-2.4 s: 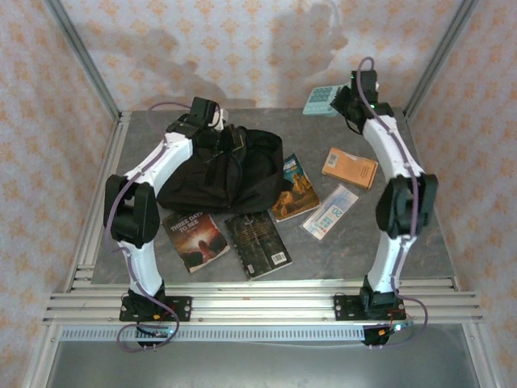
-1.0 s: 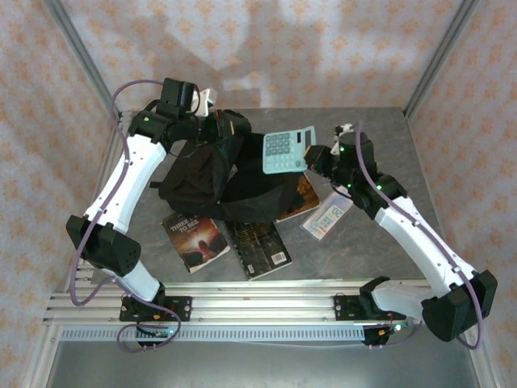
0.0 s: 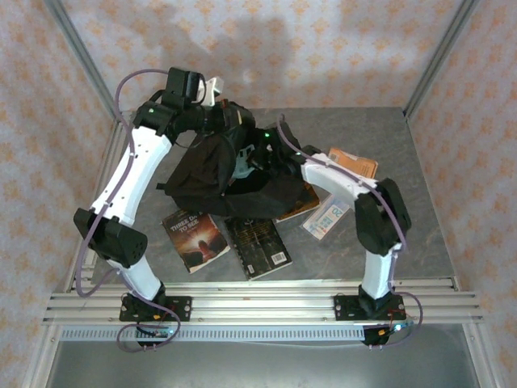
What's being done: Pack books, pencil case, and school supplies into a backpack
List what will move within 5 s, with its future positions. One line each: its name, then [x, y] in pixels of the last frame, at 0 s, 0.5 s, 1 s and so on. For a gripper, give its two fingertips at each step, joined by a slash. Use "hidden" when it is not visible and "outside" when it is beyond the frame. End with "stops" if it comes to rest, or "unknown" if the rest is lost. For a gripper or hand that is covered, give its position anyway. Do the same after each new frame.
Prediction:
black backpack: [230, 166] [226, 164] [222, 163] [218, 162] [223, 164] [226, 167] stops
robot's left gripper: [241, 122]/[241, 122] [242, 118]/[243, 117] [214, 122]/[215, 122] [202, 125]/[203, 124] [239, 157]/[240, 156] [245, 159]/[246, 159] stops
robot's right gripper: [245, 163]/[247, 164] [208, 154]/[223, 164] [222, 153]/[242, 158] [259, 143]/[281, 146] [323, 188]/[340, 195] [336, 213]/[346, 222] [337, 217]/[343, 223] [337, 215]/[343, 222] [336, 216]/[341, 223] [333, 205]/[338, 211] [332, 210]/[338, 216]

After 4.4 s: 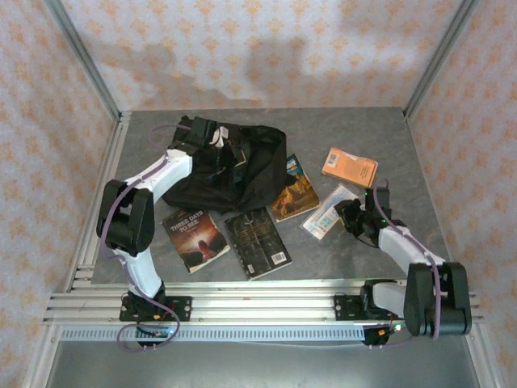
clear plastic stationery case: [330, 212] [330, 212] [330, 212] [330, 212] [329, 211] [328, 209] [326, 206] [337, 194] [313, 182] [278, 171] [244, 161]
robot's left gripper: [246, 162]/[246, 161] [246, 162]/[246, 162] [246, 162]/[246, 162] [246, 162]/[246, 162] [246, 162]/[246, 162] [246, 163]/[247, 163] [246, 163]/[247, 163] [246, 163]/[247, 163] [243, 147]/[243, 147] [233, 131]/[234, 131] [235, 126]/[236, 126]
robot's right gripper: [332, 209]/[337, 215] [332, 209]/[338, 215] [334, 213]/[340, 218] [333, 213]/[339, 219] [333, 213]/[338, 219] [326, 207]/[332, 212] [324, 201]/[327, 204] [339, 190]/[340, 191] [320, 158]/[322, 158] [270, 136]/[271, 136] [239, 153]/[240, 153]

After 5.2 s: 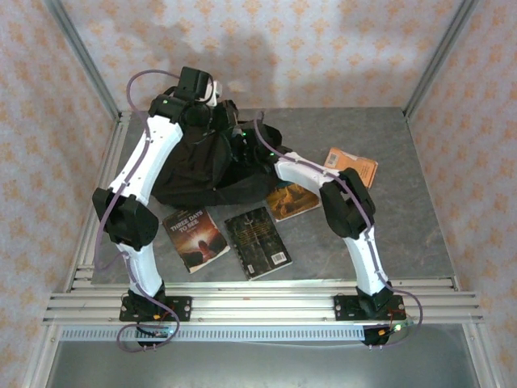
clear plastic stationery case: [232, 152] [230, 160] [232, 164] [232, 167] hidden hidden hidden hidden hidden hidden hidden
teal and orange geography book: [288, 188] [288, 188] [288, 188] [288, 188] [288, 189] [284, 190] [283, 190] [283, 188] [292, 179] [301, 171] [298, 162]
robot's left gripper: [235, 124]/[236, 123] [226, 121]/[226, 121] [232, 137]/[233, 137] [232, 152]/[243, 149] [233, 164]/[245, 162] [256, 220]/[264, 220] [270, 209]/[274, 209] [272, 211]/[273, 211] [265, 195]/[275, 195] [243, 185]/[264, 180] [259, 175]/[277, 166]
robot's right gripper: [218, 151]/[222, 154] [213, 150]/[232, 158] [251, 144]/[275, 148] [296, 164]/[321, 170] [290, 183]/[309, 186] [292, 191]/[303, 194] [293, 192]/[302, 195] [297, 187]/[298, 188] [307, 177]/[307, 177] [314, 164]/[314, 164] [310, 153]/[310, 153]

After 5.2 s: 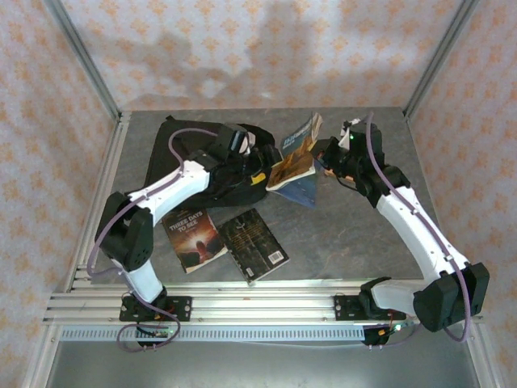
teal and orange geography book: [296, 158] [294, 154] [290, 157] [283, 152] [275, 142] [275, 135] [276, 153] [275, 159] [266, 147] [249, 127] [242, 118]
robot's left gripper: [266, 175]/[283, 163] [279, 166]/[285, 155] [273, 153]/[273, 152] [267, 141]/[267, 140] [261, 126]/[262, 125] [253, 129]/[253, 128] [256, 156]/[263, 149] [262, 161]/[262, 160] [252, 146]/[253, 146] [235, 130]/[236, 129] [231, 122]/[231, 121]
robot's right gripper: [308, 148]/[308, 148] [306, 143]/[306, 143] [307, 157]/[310, 159] [289, 152]/[300, 170] [281, 133]/[279, 150] [289, 131]/[288, 134] [287, 145]/[288, 145] [283, 152]/[284, 152] [293, 155]/[303, 163] [275, 152]/[277, 165] [252, 143]/[249, 156]

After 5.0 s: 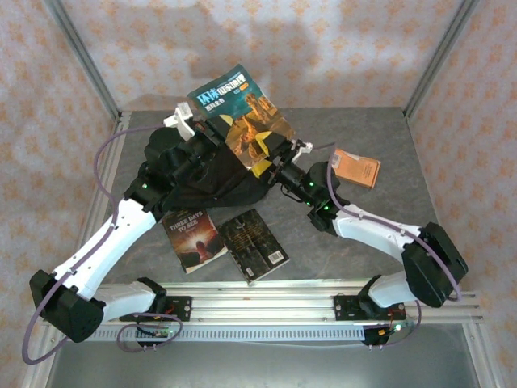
teal and orange geography book: [242, 118] [239, 119] [238, 120] [271, 131] [312, 152] [337, 172] [338, 177] [338, 178] [337, 178] [310, 168] [294, 154]
robot's left gripper: [231, 122]/[231, 121] [226, 124]/[227, 123] [227, 128]/[228, 126] [234, 131]/[235, 130] [236, 135]/[255, 131] [248, 157]/[266, 160] [251, 160]/[257, 161] [248, 160]/[261, 163] [252, 166]/[253, 166] [229, 142]/[229, 142] [234, 150]/[234, 150]
robot's right gripper: [252, 143]/[249, 157] [257, 131]/[254, 136] [266, 129]/[267, 133] [264, 132]/[264, 133] [329, 149]/[331, 150] [337, 176]/[340, 177] [340, 176]/[343, 177] [339, 176]/[342, 177] [338, 176]/[341, 177] [309, 163]/[311, 164] [304, 150]/[306, 151]

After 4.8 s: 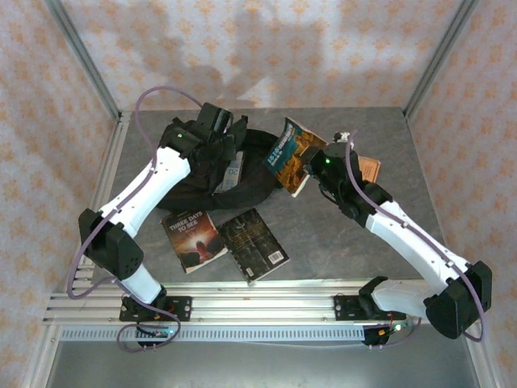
clear plastic stationery case: [230, 170] [232, 171] hidden hidden hidden [230, 178] [230, 177] [231, 176] [233, 172] [237, 166] [240, 162]
teal and orange geography book: [296, 156] [292, 151] [276, 153] [261, 154] [258, 162] [244, 175] [238, 167] hidden [212, 166] hidden hidden
robot's left gripper: [229, 149]/[229, 149] [237, 154]/[237, 154] [237, 159]/[250, 157] [239, 144]/[255, 142] [243, 145]/[244, 145] [230, 138]/[231, 138] [230, 136]/[231, 136] [233, 131]/[234, 131] [227, 125]/[228, 125] [226, 114]/[226, 114] [215, 142]/[230, 139]
robot's right gripper: [301, 152]/[304, 153] [298, 148]/[300, 149] [268, 150]/[270, 152] [265, 147]/[266, 149] [266, 156]/[267, 158] [253, 168]/[254, 170] [242, 160]/[243, 162] [207, 157]/[209, 158] [214, 159]/[234, 169] [248, 143]/[272, 147] [258, 192]/[280, 188]

